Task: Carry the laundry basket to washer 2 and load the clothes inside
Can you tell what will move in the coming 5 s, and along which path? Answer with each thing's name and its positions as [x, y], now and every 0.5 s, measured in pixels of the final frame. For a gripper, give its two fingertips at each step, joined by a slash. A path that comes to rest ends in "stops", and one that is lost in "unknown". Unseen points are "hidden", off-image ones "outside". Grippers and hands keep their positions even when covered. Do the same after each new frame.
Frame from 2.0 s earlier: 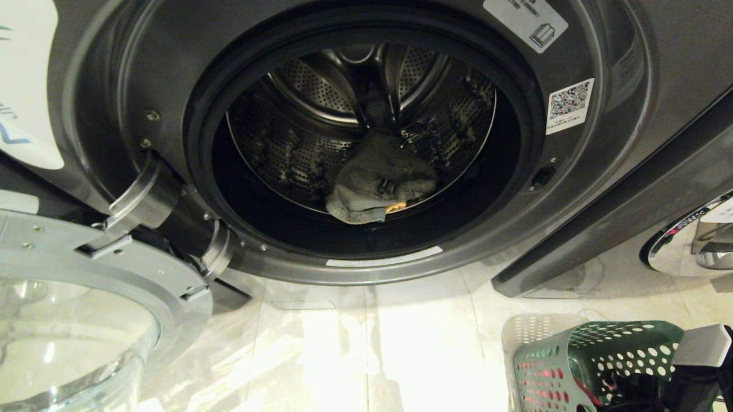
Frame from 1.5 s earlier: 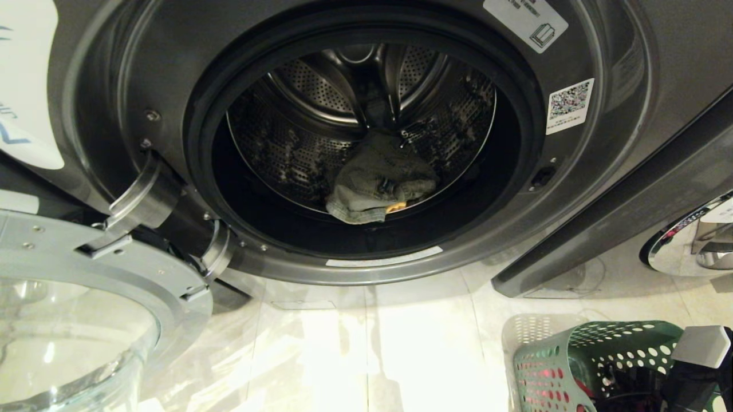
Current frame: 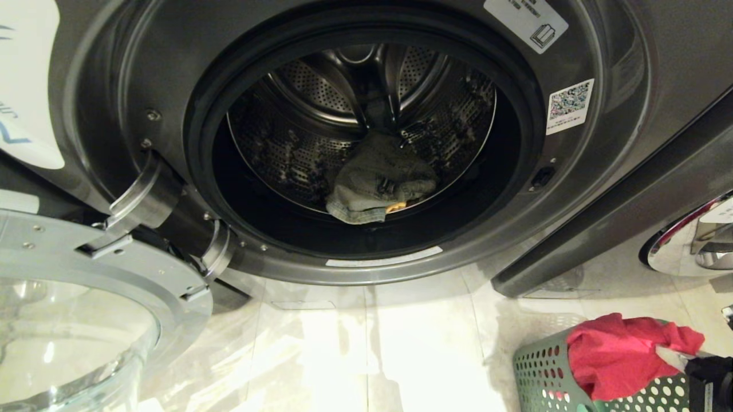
red garment: [623, 359] [573, 311] [496, 254] [411, 225] [376, 225] stops
robot's right gripper: [661, 346]/[664, 345] [620, 268]/[623, 265] [499, 163]/[503, 161] [386, 122]/[389, 119] [352, 118]/[356, 116] [367, 140]/[370, 139] [366, 161]/[368, 159] [354, 171]/[378, 155] [336, 164]/[377, 140] [330, 198]/[384, 175] [355, 257]/[414, 244]

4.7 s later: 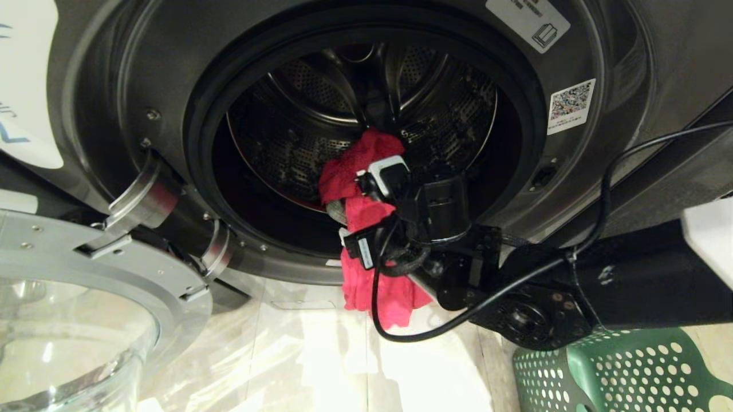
red garment: [376, 229] [376, 229] [376, 229] [376, 229] [372, 224] [367, 216] [362, 208] [361, 163] stops
robot's right gripper: [342, 228]/[399, 208] [362, 269]/[420, 255] [370, 289]/[426, 278] [361, 276]/[412, 270] [379, 273]/[405, 271] [383, 260]/[386, 260] [362, 177]/[366, 177] [364, 122]/[368, 121] [356, 126]/[380, 116] [337, 157]/[379, 137] [353, 270]/[403, 241]

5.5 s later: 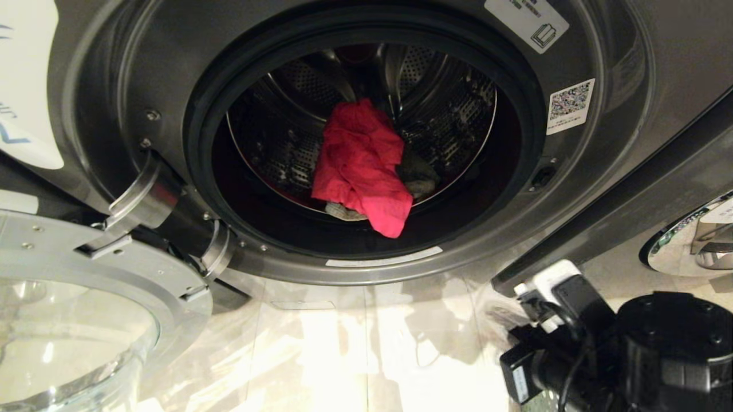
red garment: [361, 164] [361, 164] [361, 164] [361, 164] [361, 164] [361, 164] [361, 164] [361, 166] [362, 176] [363, 197] [364, 214]
round glass washer door: [63, 326] [63, 326] [63, 326] [63, 326] [63, 326] [63, 326] [63, 326] [64, 325] [68, 322] [76, 317] [82, 312]
robot's right gripper: [491, 311]/[494, 310] [626, 336]/[628, 336] outside outside outside outside stops

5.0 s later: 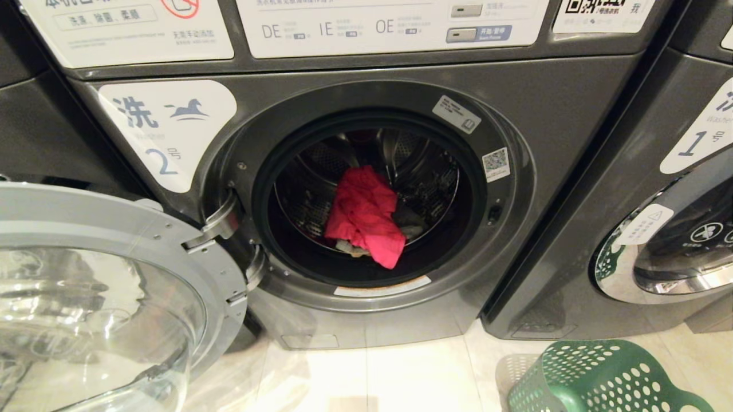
red garment: [364, 214] [365, 230] [365, 240] [365, 236] [368, 216] [369, 208] stops
round glass washer door: [82, 312] [89, 312] [94, 312] [97, 305] [117, 272] [130, 255] [131, 254] [131, 254] [131, 254] [131, 255] [131, 264]
robot's left gripper: outside outside outside outside outside outside outside outside outside [49, 128]/[51, 127] [59, 161]/[61, 160]

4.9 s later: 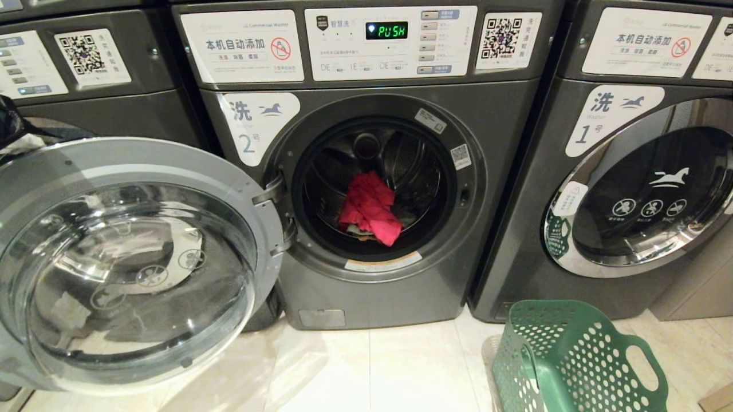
round glass washer door: [131, 261] [137, 285] [176, 297] [295, 284] [364, 242] [380, 212] [381, 203] [380, 197] [377, 191] stops
robot's left gripper: [60, 158]/[62, 157] [62, 180]/[64, 178] [104, 175]/[106, 174] [188, 190]/[190, 189] [269, 158]/[271, 157] [185, 92]/[188, 90] [134, 61]/[137, 58] [123, 60]/[125, 58] [114, 59]/[117, 57] [76, 66]/[79, 64] [17, 127]/[20, 125]
robot's right gripper: outside outside outside outside outside [607, 268]/[608, 268] [484, 242]/[485, 242] [466, 222]/[467, 222] [467, 205]/[469, 205] [466, 196]/[467, 196] [464, 190]/[465, 189]

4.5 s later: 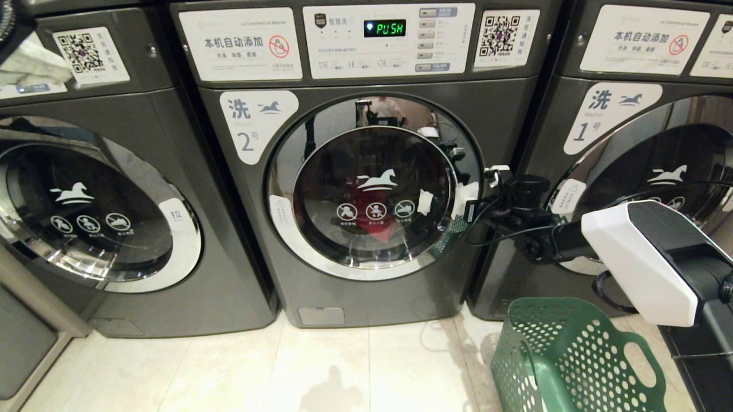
red garment: [369, 207] [369, 207] [369, 207] [369, 207] [369, 207] [369, 207] [368, 213] [367, 217] stops
round glass washer door: [374, 185] [375, 186] [376, 187] [376, 187] [376, 187] [376, 187] [376, 195] [375, 200] stops
robot's left gripper: [72, 69]/[75, 67] [14, 130]/[17, 127] outside outside outside outside outside/[3, 190] [6, 193]/[10, 191] [2, 195]/[6, 194] outside outside
robot's right gripper: [466, 196]/[467, 196] [463, 187]/[465, 186] [443, 100]/[444, 100] [443, 31]/[445, 31] [448, 39]/[450, 39] [486, 8]/[488, 8] [491, 2]/[493, 2] [485, 9]/[487, 9] [466, 27]/[468, 27] [446, 43]/[448, 43] [437, 53]/[439, 53]

